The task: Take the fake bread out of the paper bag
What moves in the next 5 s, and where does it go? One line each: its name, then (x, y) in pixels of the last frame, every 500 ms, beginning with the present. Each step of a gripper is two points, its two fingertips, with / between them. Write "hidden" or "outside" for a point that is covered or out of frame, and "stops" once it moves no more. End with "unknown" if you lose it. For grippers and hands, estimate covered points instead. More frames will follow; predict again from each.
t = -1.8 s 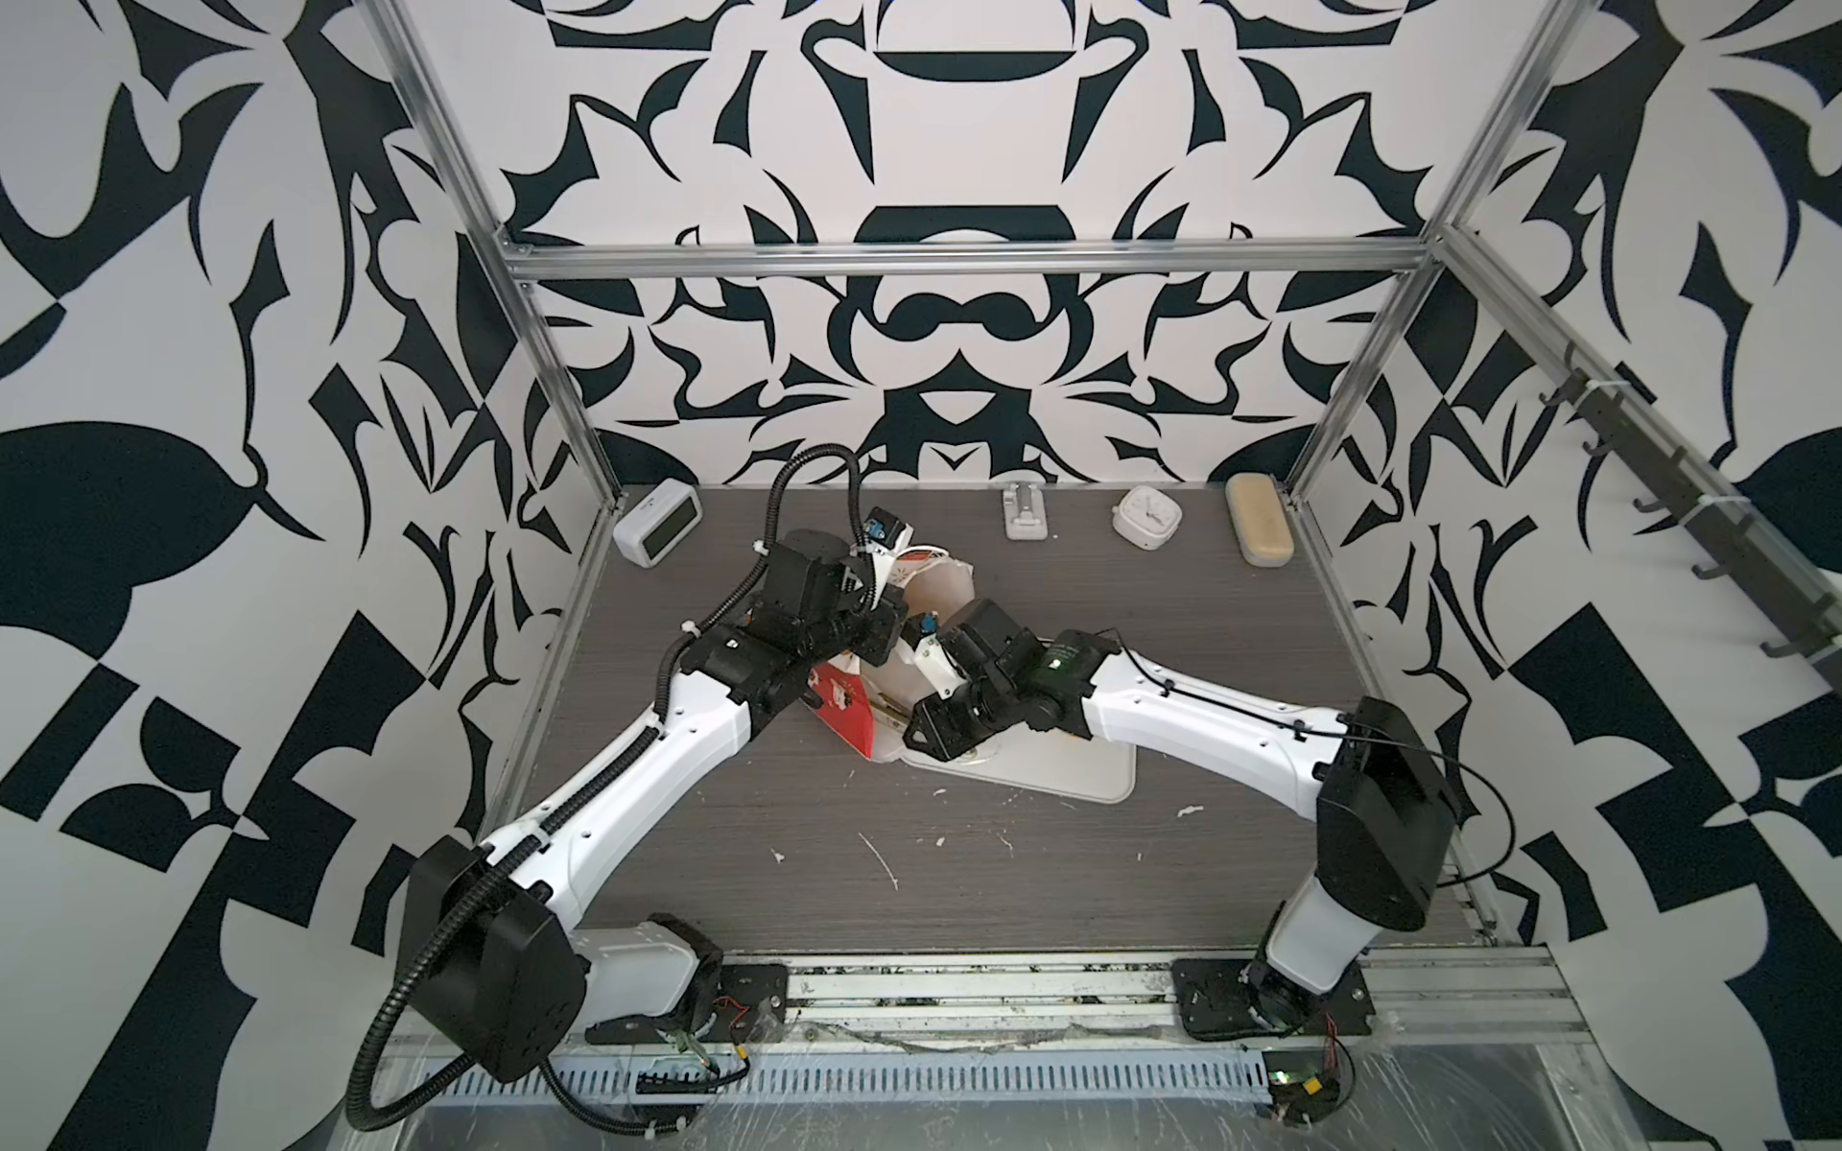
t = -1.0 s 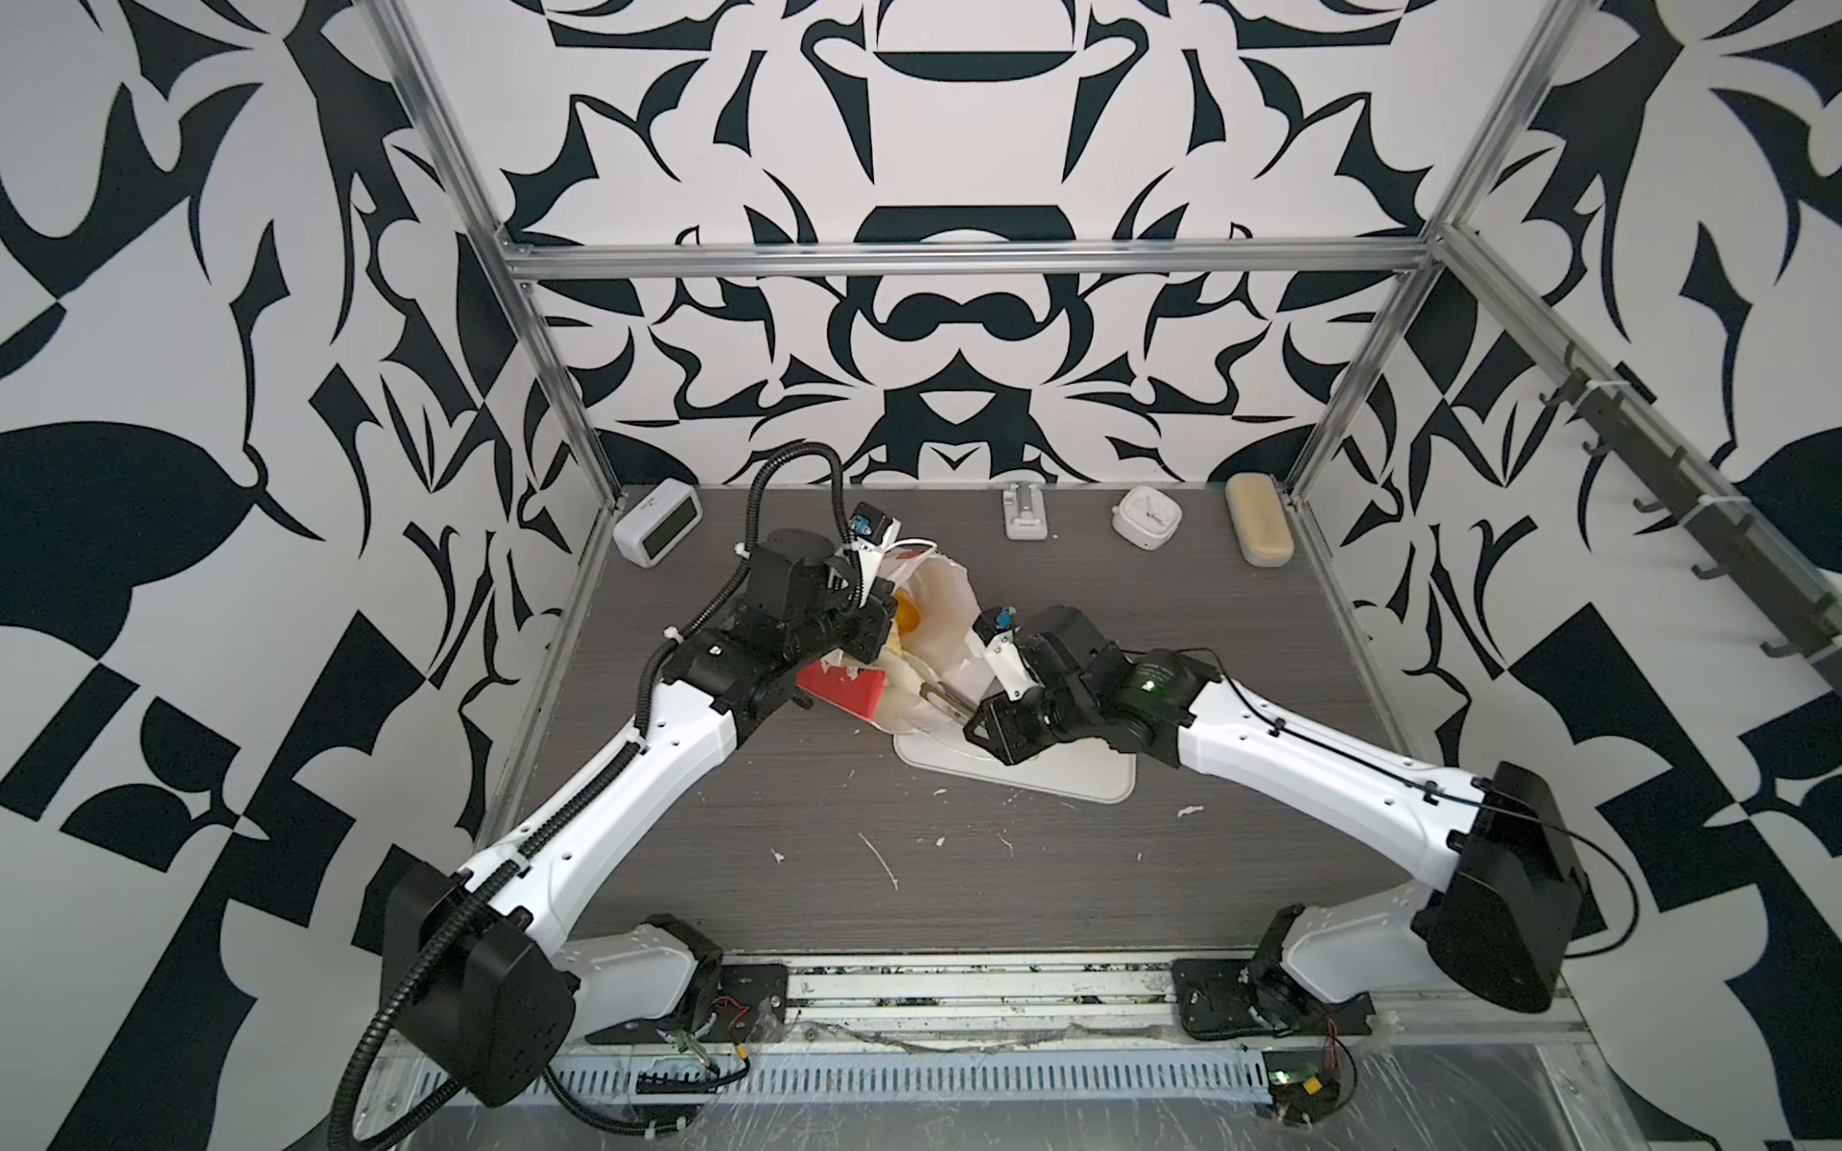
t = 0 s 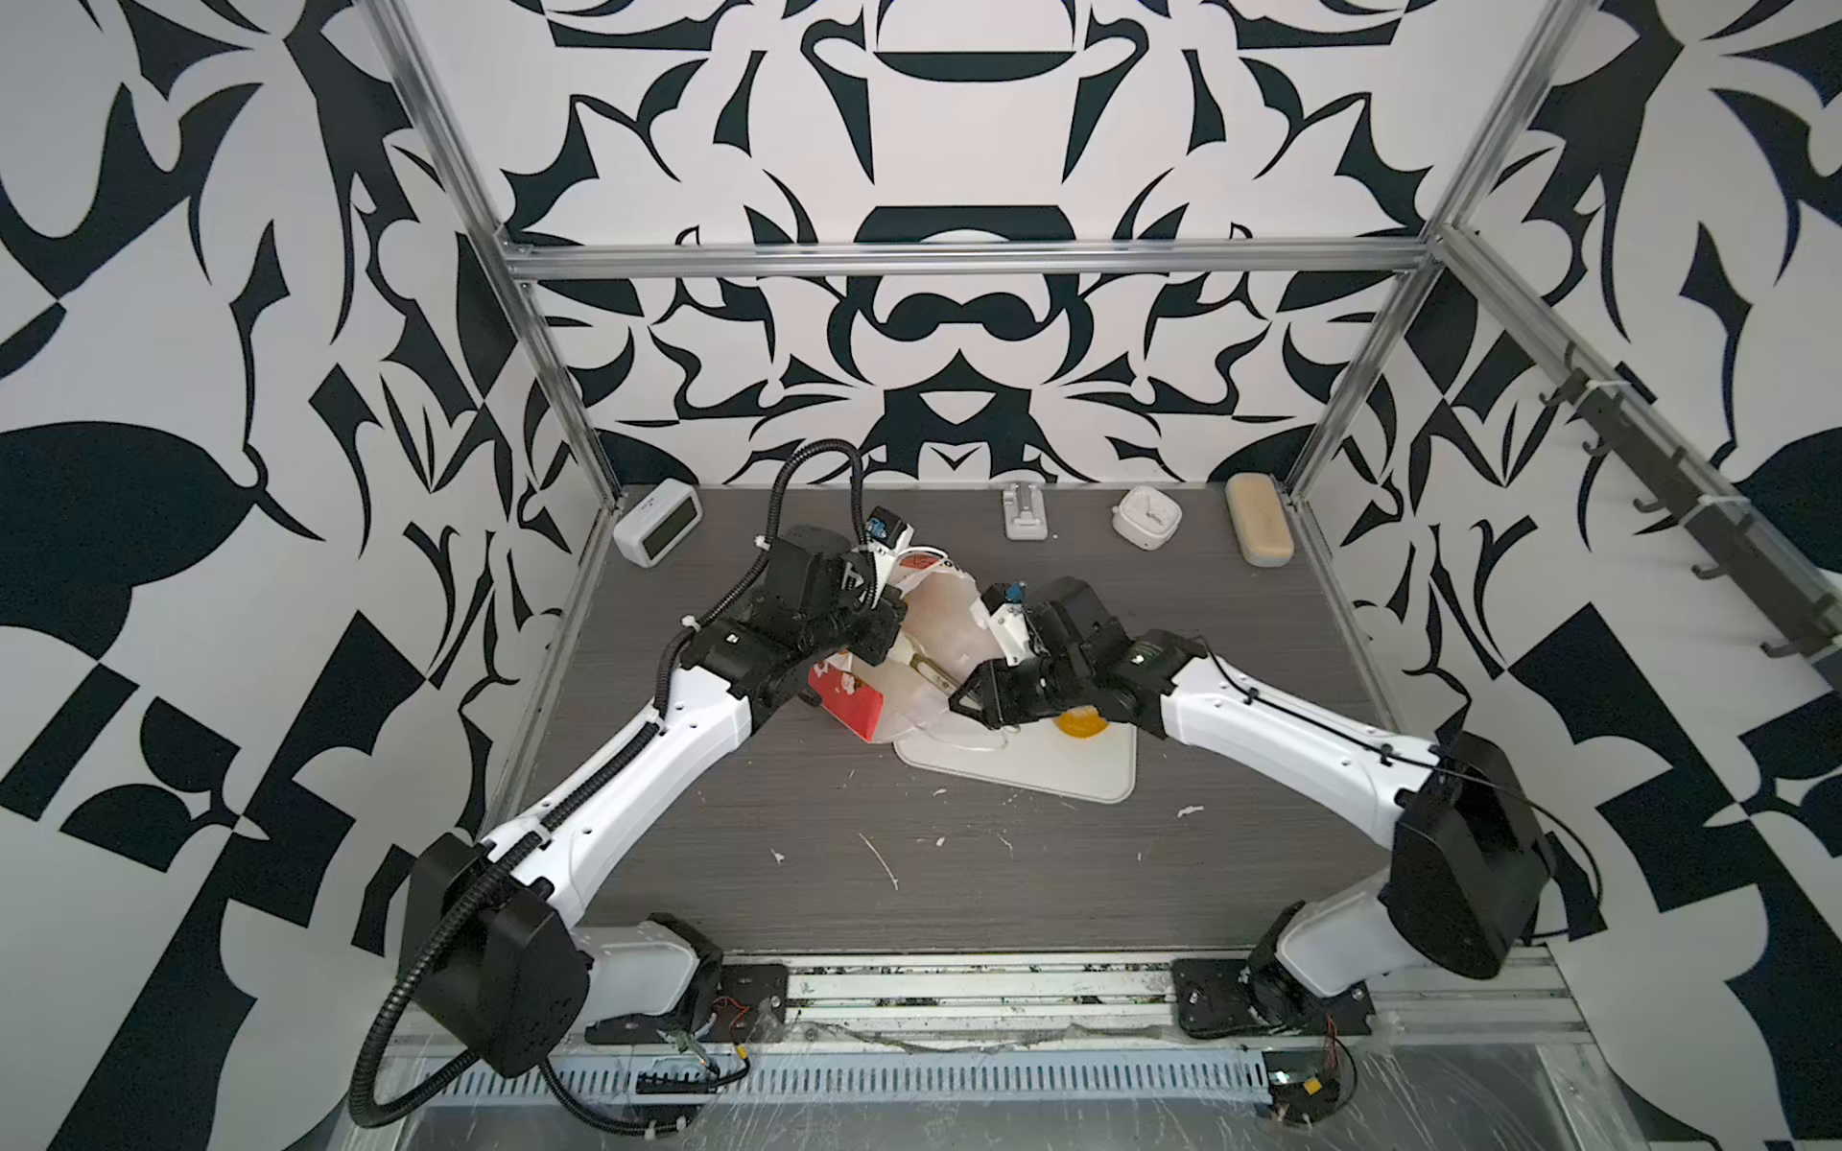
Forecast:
red and white paper bag: (895, 647) (882, 635) (866, 619) (835, 609) (820, 604) (818, 602) (817, 602) (817, 604) (819, 607) (829, 619) (835, 630)
twisted bread: hidden hidden (918, 602) (944, 661) (981, 717) (979, 721) (1003, 723) (1021, 730) stops
white-tipped metal tongs: (944, 679) (934, 638) (983, 665) (1037, 739) (1064, 791) (1056, 789) (1076, 799) (1099, 789) (1079, 744) (973, 695) (904, 669)
robot's left gripper: (896, 593)/(897, 593) (882, 586)/(883, 586) (879, 573)/(879, 574) (856, 561)/(857, 562) (840, 557)/(841, 557) (836, 553)/(837, 553) (839, 556)/(840, 557) (840, 557)/(841, 557) (843, 558)/(844, 558) (850, 572)/(851, 572) (856, 583)/(856, 584)
robot's right gripper: (952, 704)/(966, 703) (935, 657)/(947, 657) (1006, 696)/(1015, 700) (1074, 781)/(1079, 782) (1089, 836)/(1097, 839) (1069, 825)/(1079, 829) (1093, 836)/(1105, 839) (1116, 853)/(1138, 860) (1108, 790)/(1124, 793) (986, 713)/(999, 712) (907, 693)/(922, 689)

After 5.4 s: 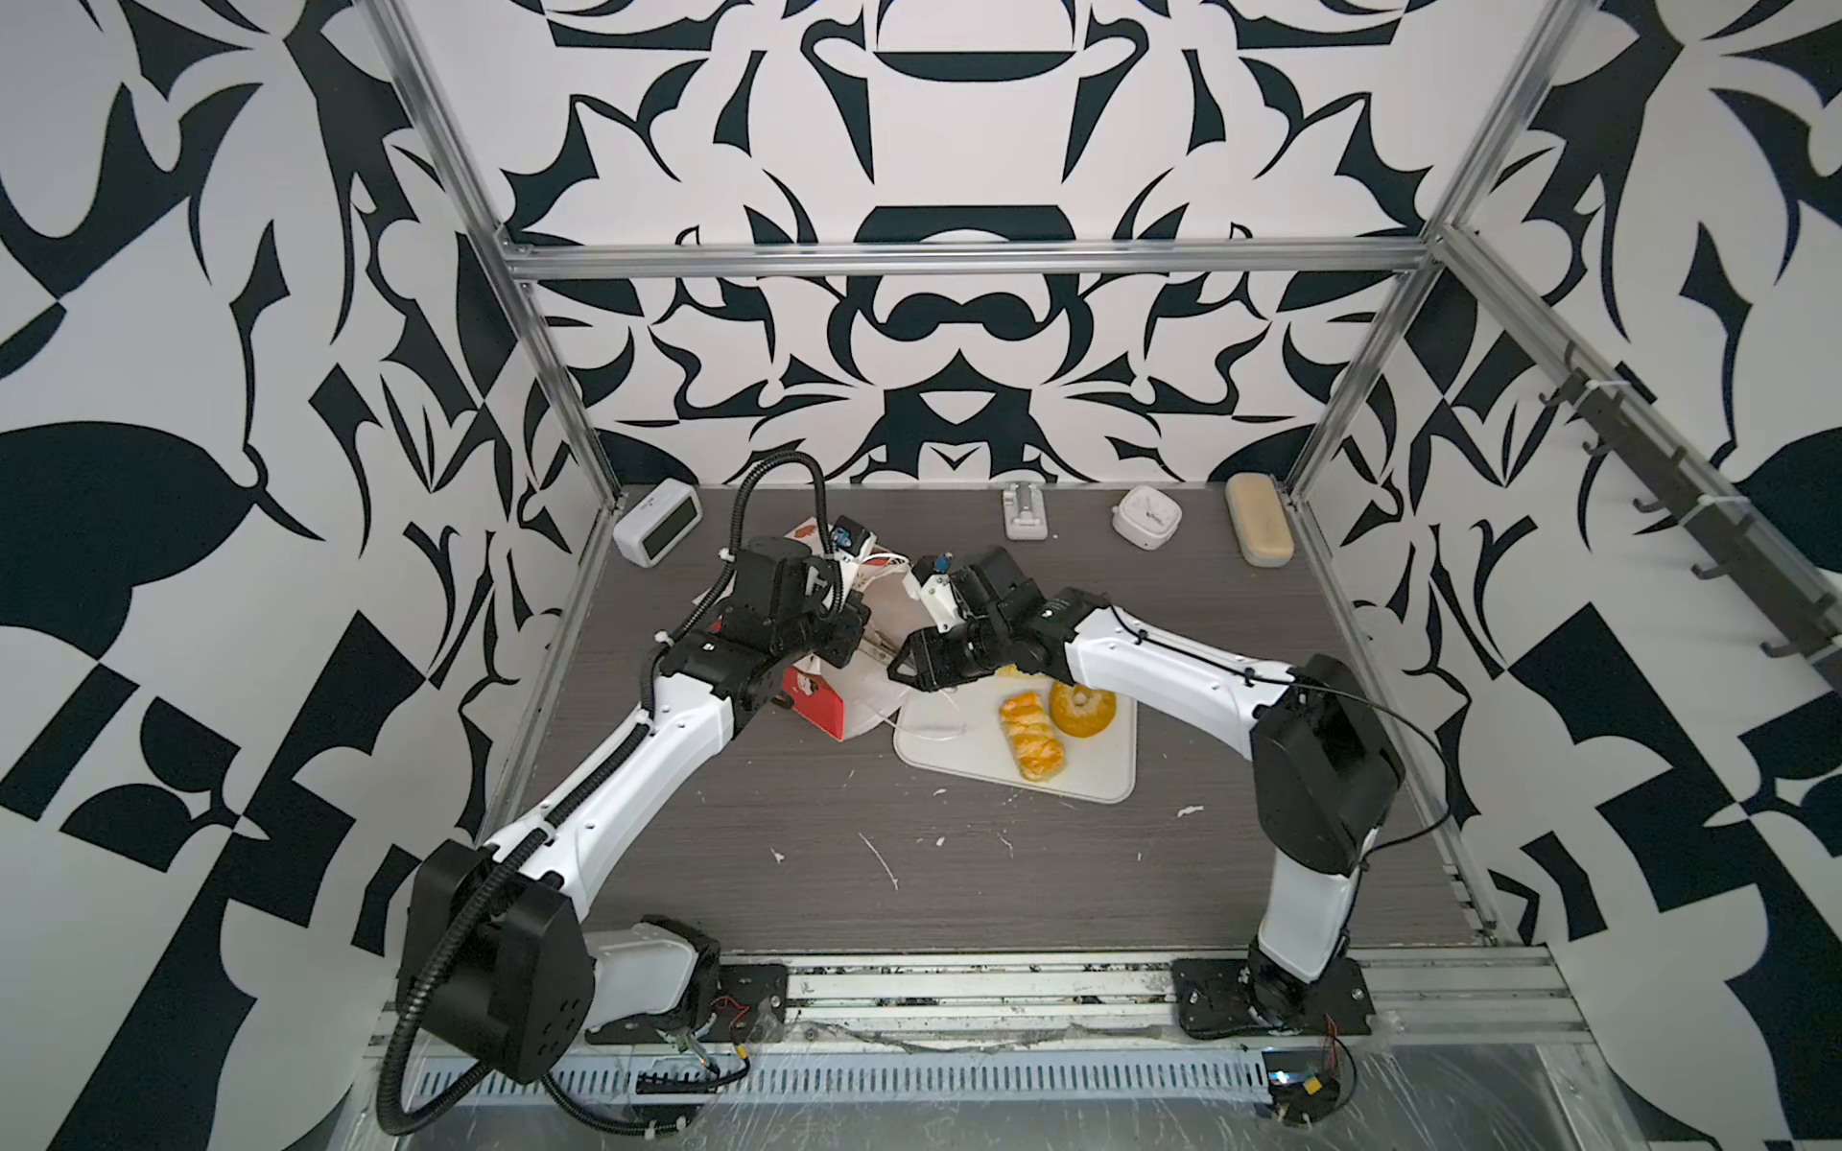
robot's right gripper: (888, 674)/(909, 670) (873, 653)/(894, 654) (862, 650)/(884, 654) (856, 650)/(877, 654) (888, 686)/(910, 688) (892, 681)/(913, 684) (866, 671)/(886, 674) (882, 688)/(902, 685) (903, 707)/(921, 689) (897, 679)/(913, 657) (899, 673)/(915, 647)

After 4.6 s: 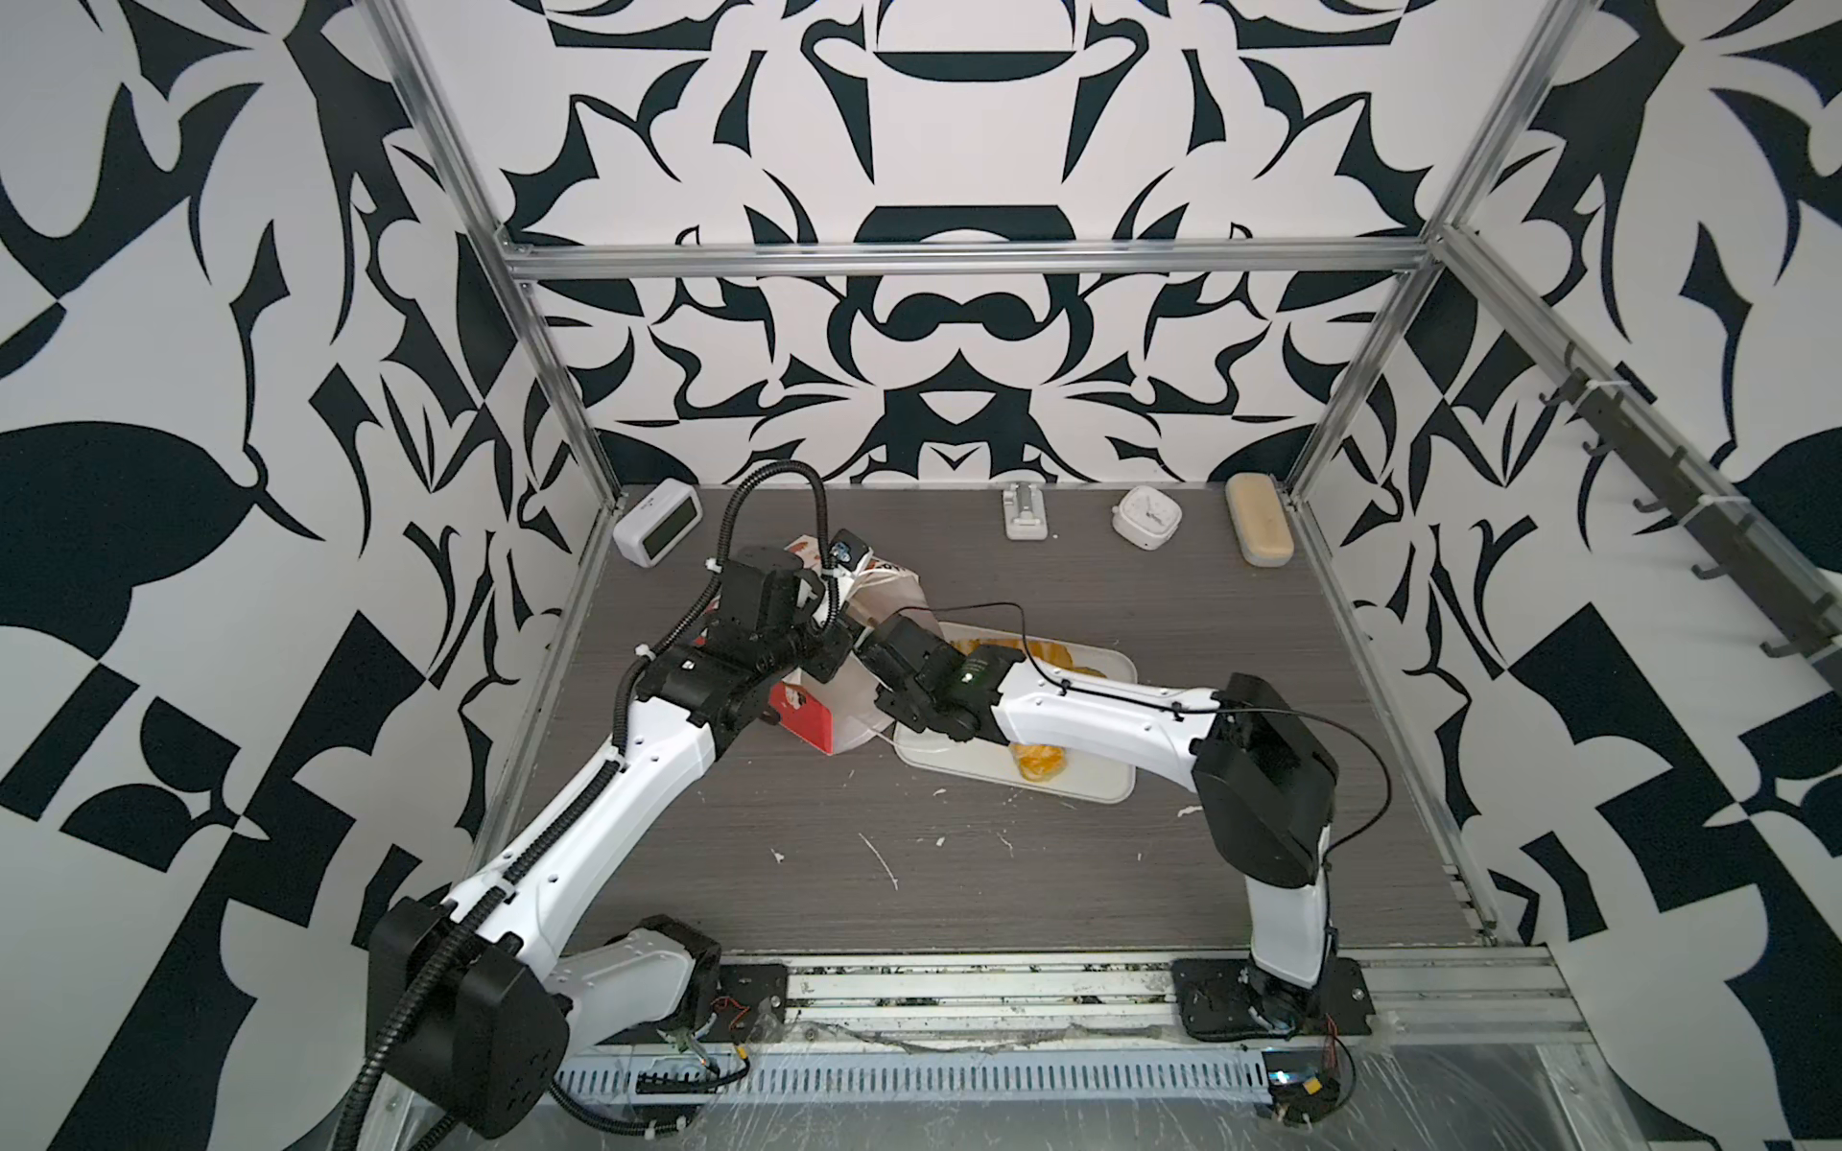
oval striped bun: hidden hidden hidden hidden hidden hidden hidden hidden (860, 612) (874, 641) (904, 652)
white-tipped metal tongs: (861, 656) (861, 656) (852, 650) hidden hidden hidden (866, 633) (870, 631) (916, 661) (945, 697) (983, 720)
robot's right gripper: (896, 676)/(911, 653) (897, 671)/(912, 646) (883, 670)/(899, 644) (869, 657)/(885, 633) (863, 653)/(876, 634) (893, 666)/(906, 649) (910, 667)/(924, 652) (889, 663)/(903, 649) (936, 677)/(951, 666) (966, 728)/(977, 725) (1023, 744)/(1031, 740)

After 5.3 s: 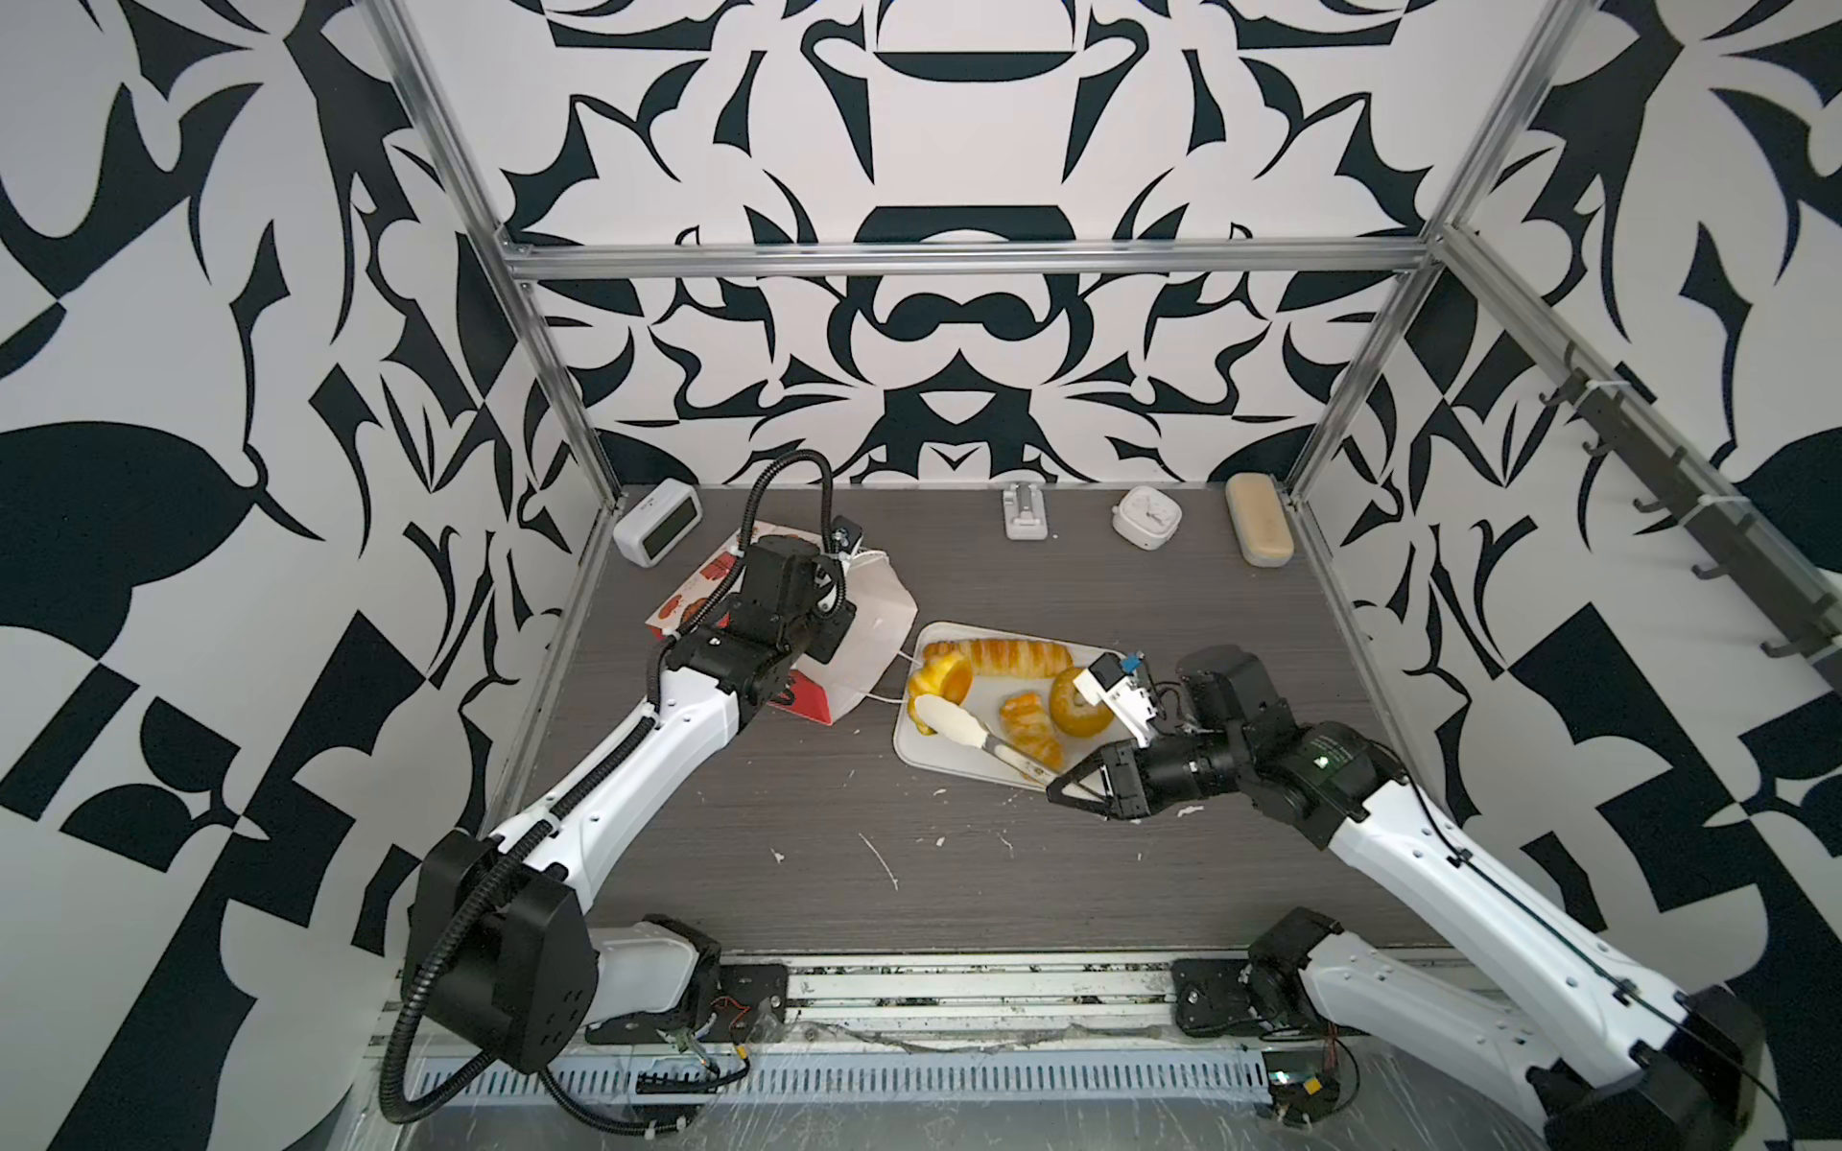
oval striped bun: (938, 685) (958, 725) (956, 719) (932, 702) (944, 716) (941, 716) (941, 711) (953, 705) (958, 696) (941, 699) (924, 716)
white-tipped metal tongs: (1016, 757) (1025, 786) (1016, 768) (1019, 763) (1050, 722) (1022, 734) (984, 737) stops
robot's left gripper: (824, 590)/(825, 590) (814, 581)/(815, 582) (812, 582)/(813, 582) (812, 582)/(813, 582) (812, 582)/(813, 582) (786, 574)/(786, 575) (774, 564)/(775, 564) stops
robot's right gripper: (1050, 792)/(1059, 790) (1051, 812)/(1064, 813) (1039, 793)/(1058, 794) (1046, 789)/(1067, 789) (1078, 754)/(1100, 750) (1047, 762)/(1067, 748) (1008, 759)/(1031, 738) (1002, 754)/(1028, 732) (1011, 752)/(1029, 738) (1015, 744)/(1033, 732) (1006, 756)/(1021, 752)

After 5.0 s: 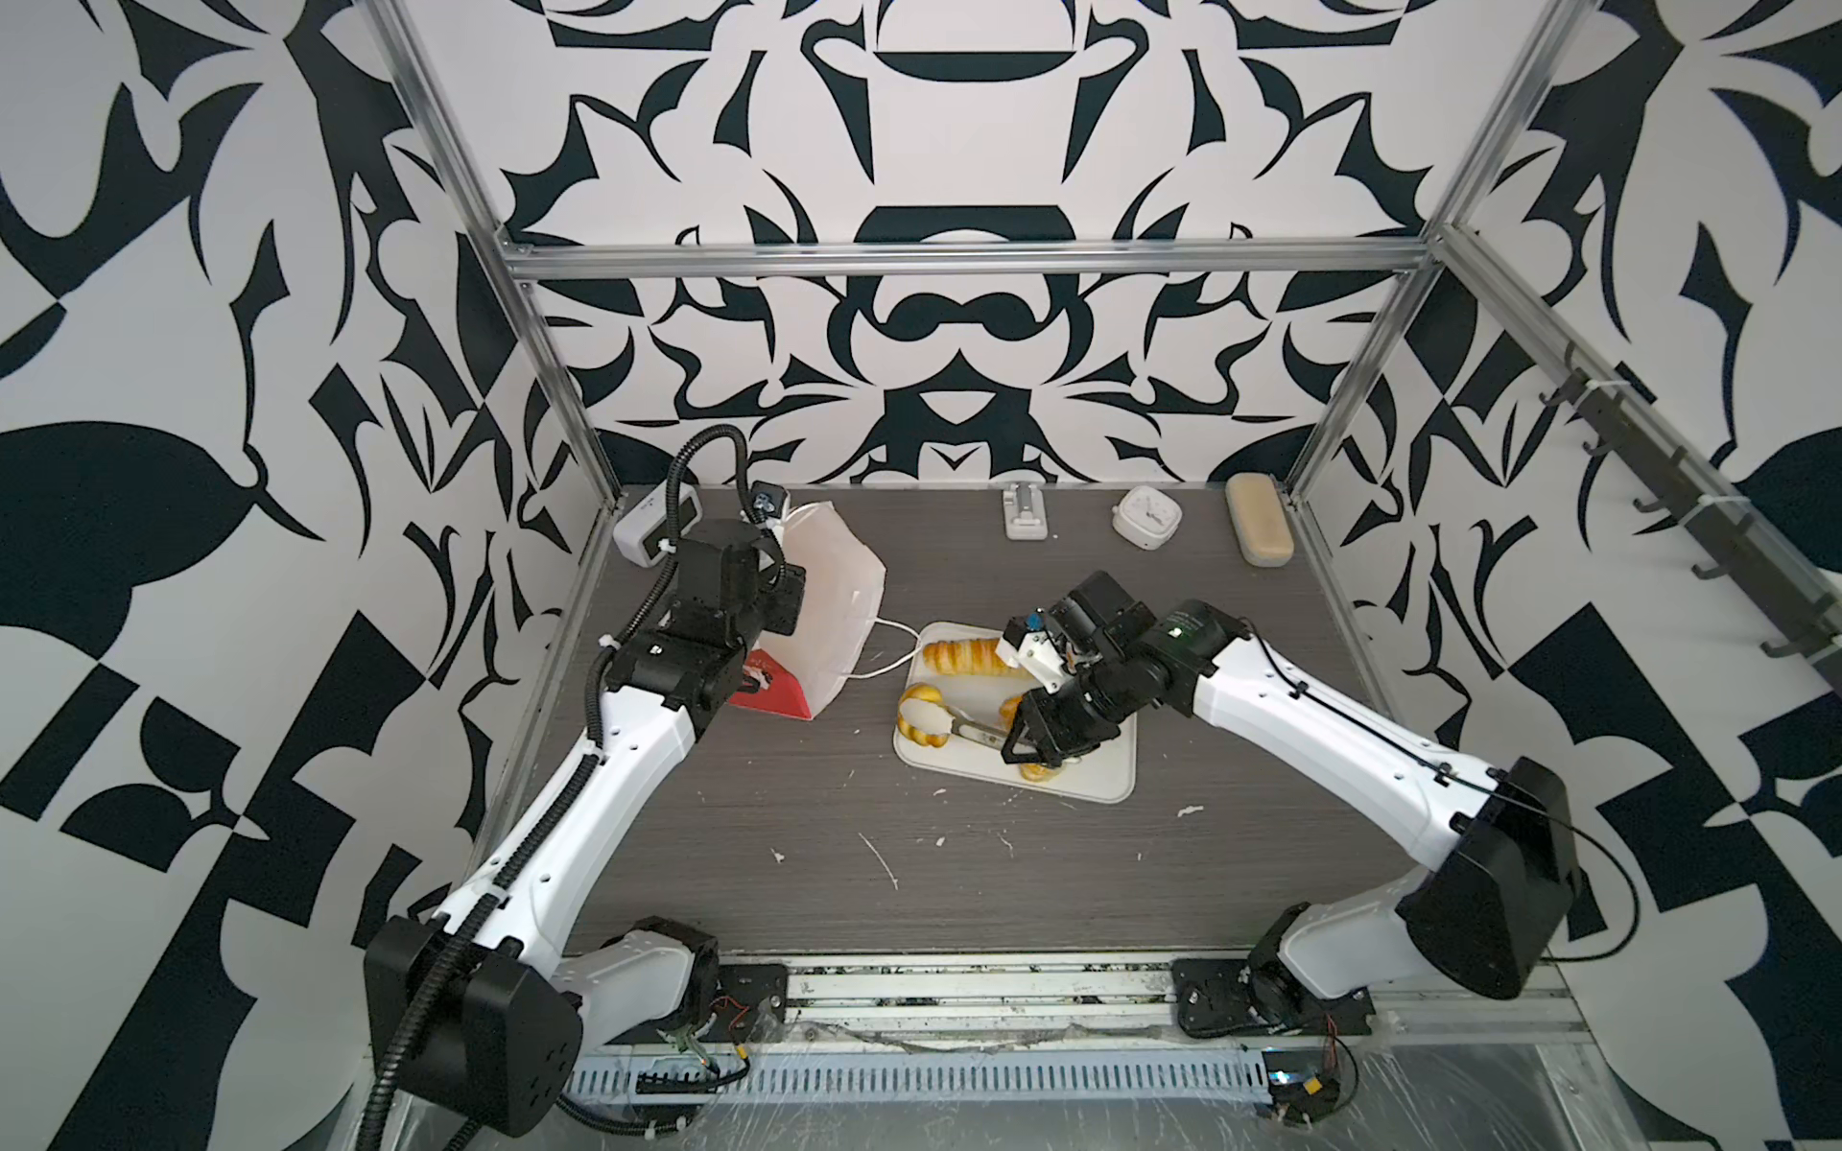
white-tipped metal tongs: (984, 734) (984, 734) (993, 740) (1013, 730) (1026, 717) (1032, 718) (1013, 731) (1027, 727) (1085, 702) (1099, 716) (1109, 717)
robot's right gripper: (1006, 756)/(1021, 752) (1007, 752)/(1020, 752) (1018, 762)/(1037, 760) (1041, 764)/(1063, 760) (1048, 741)/(1072, 736) (1058, 739)/(1082, 733) (1039, 754)/(1061, 747) (1043, 749)/(1064, 742) (1104, 731)/(1126, 728) (1114, 754)/(1135, 753) (1126, 749)/(1147, 749)

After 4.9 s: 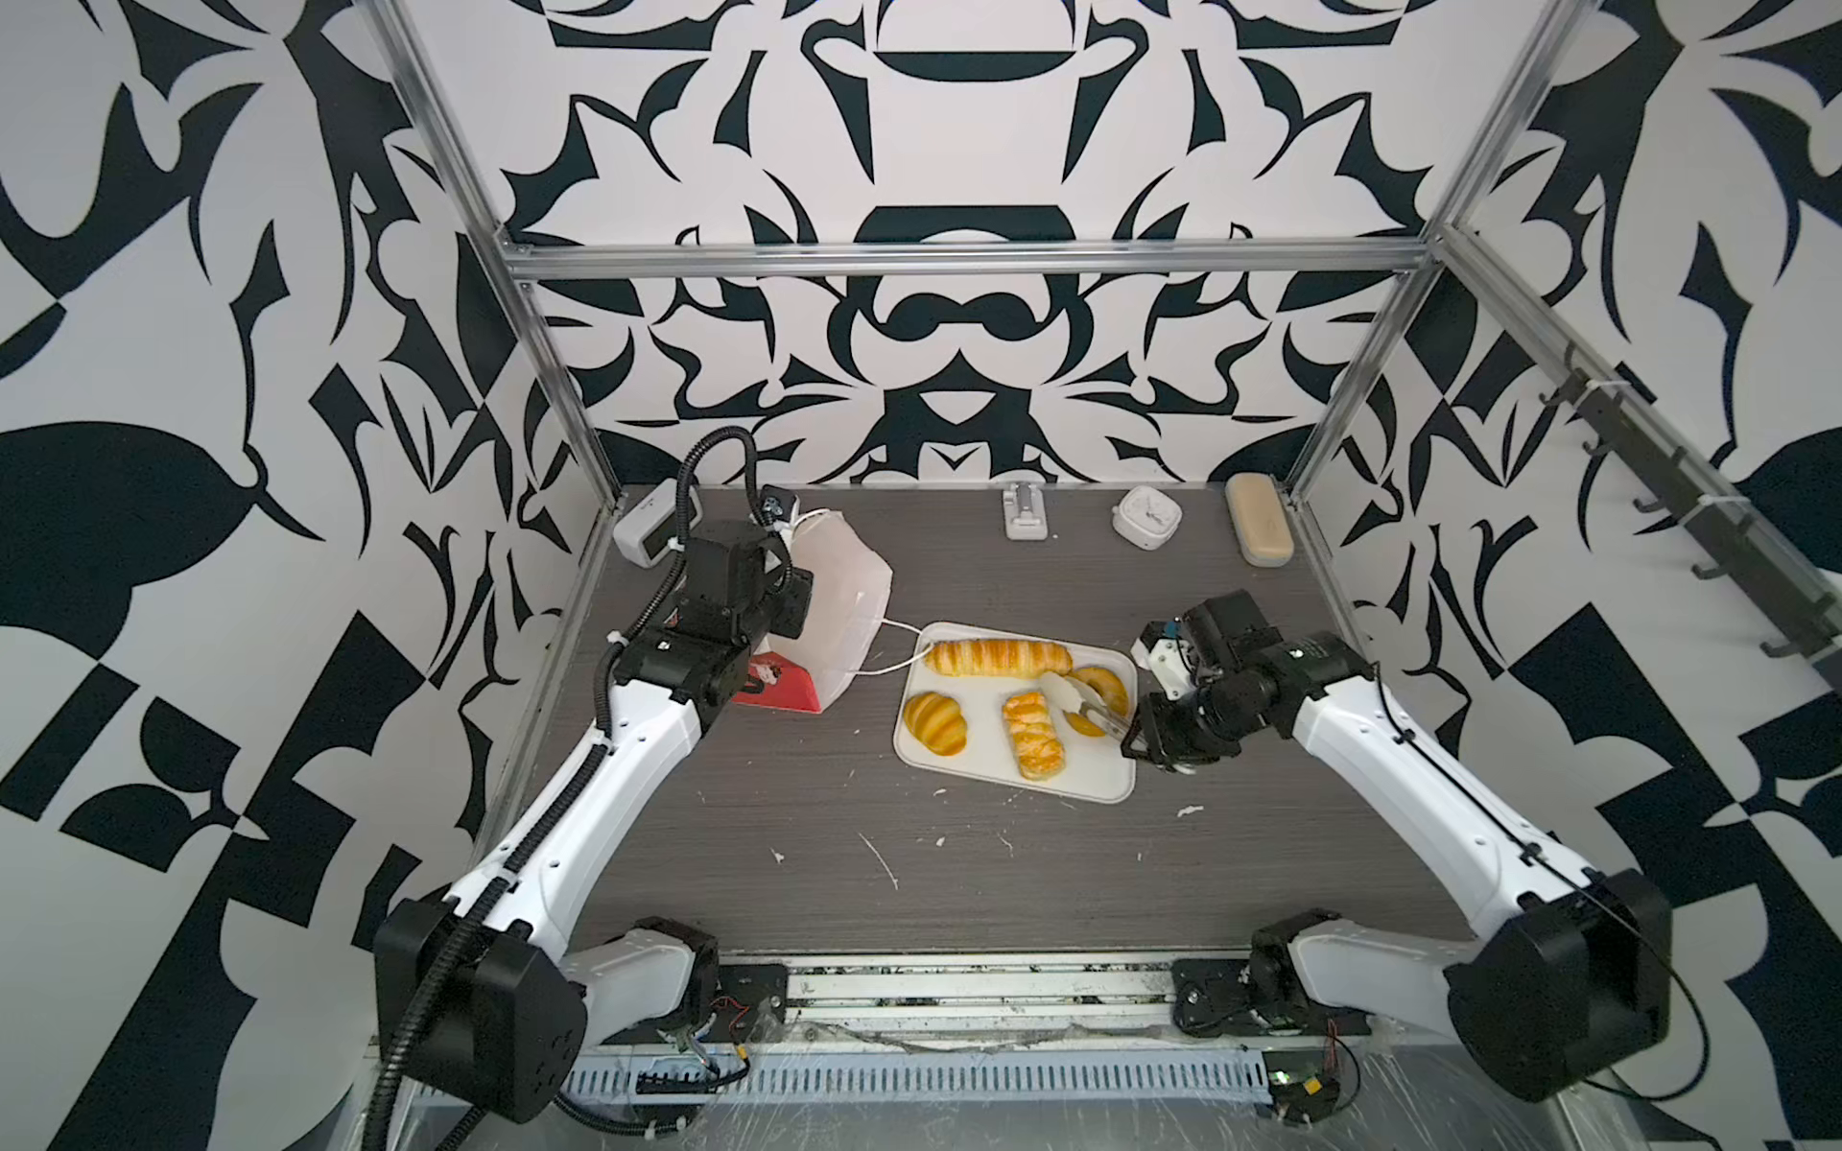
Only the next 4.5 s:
twisted bread: (1033, 734) (1033, 734) (1033, 734) (1033, 734) (1047, 732) (1068, 734) (1068, 743) (1076, 750) (1088, 755) (1091, 757)
white-tipped metal tongs: (1108, 719) (1113, 710) (1116, 685) (1061, 714) (1070, 752) (1099, 783) (1078, 756) (1078, 746) (1083, 741) (1048, 699)
robot's right gripper: (1125, 750)/(1146, 750) (1127, 736)/(1148, 736) (1136, 720)/(1158, 721) (1080, 734)/(1099, 732) (1087, 794)/(1107, 793) (1124, 816)/(1146, 814) (1094, 771)/(1114, 769) (1099, 773)/(1118, 772) (1116, 784)/(1134, 783) (1051, 711)/(1065, 709)

